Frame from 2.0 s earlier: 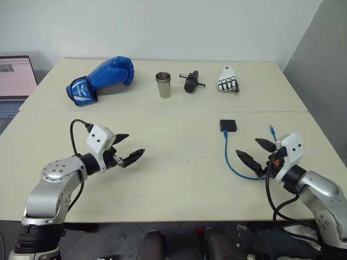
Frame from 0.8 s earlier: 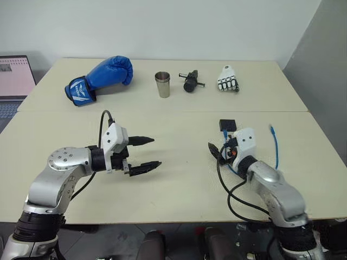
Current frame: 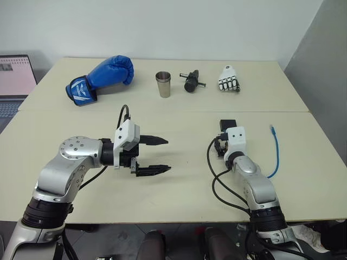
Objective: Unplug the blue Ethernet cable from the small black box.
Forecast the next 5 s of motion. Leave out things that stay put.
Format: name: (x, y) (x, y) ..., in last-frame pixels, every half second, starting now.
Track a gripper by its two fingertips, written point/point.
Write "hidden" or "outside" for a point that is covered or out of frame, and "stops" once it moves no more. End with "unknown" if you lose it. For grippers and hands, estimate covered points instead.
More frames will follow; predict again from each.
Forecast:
small black box: (228, 126) (218, 125) (175, 136) (163, 140) (163, 140) (165, 141) stops
blue Ethernet cable: (252, 157) (251, 157) (237, 153) (232, 152) (233, 152) (233, 152) (232, 153) (232, 153) stops
left gripper: (169, 142)/(171, 167) (165, 142)/(170, 165) (166, 141)/(166, 149) (165, 140)/(165, 144) stops
right gripper: (216, 138)/(232, 136) (220, 136)/(223, 135) (191, 143)/(192, 139) (183, 145)/(183, 141) (183, 145)/(183, 141) (182, 150)/(184, 141) (179, 153)/(185, 141) (176, 153)/(181, 143) (175, 153)/(179, 143) (176, 151)/(179, 144) (177, 150)/(179, 146)

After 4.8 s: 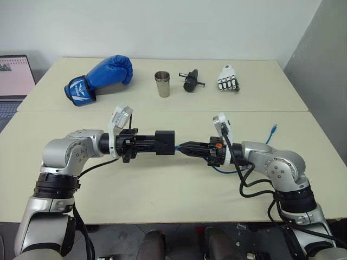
blue Ethernet cable: (230, 155) (231, 155) (230, 156) (230, 156) (231, 157) (230, 157) (231, 157) (231, 157) (231, 157) (238, 155) (251, 149)
right gripper: (177, 149)/(179, 146) (178, 150)/(179, 147) (181, 152)/(183, 146) (181, 153)/(184, 145) (178, 154)/(182, 145) (173, 155)/(177, 147) (174, 156)/(177, 147) (176, 154)/(178, 148) (178, 153)/(179, 150) (193, 142)/(194, 140) (211, 129)/(213, 127)

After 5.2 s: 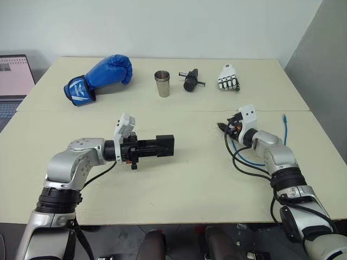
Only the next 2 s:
small black box: (165, 146) (139, 121) (125, 123) stops
left gripper: (168, 144)/(168, 148) (138, 119)/(143, 123) (124, 121)/(131, 125) (116, 126)/(132, 130) (107, 133)/(126, 141)
right gripper: (217, 125)/(219, 122) (191, 139)/(198, 123) (180, 148)/(188, 129) (178, 150)/(186, 131) (193, 157)/(201, 137)

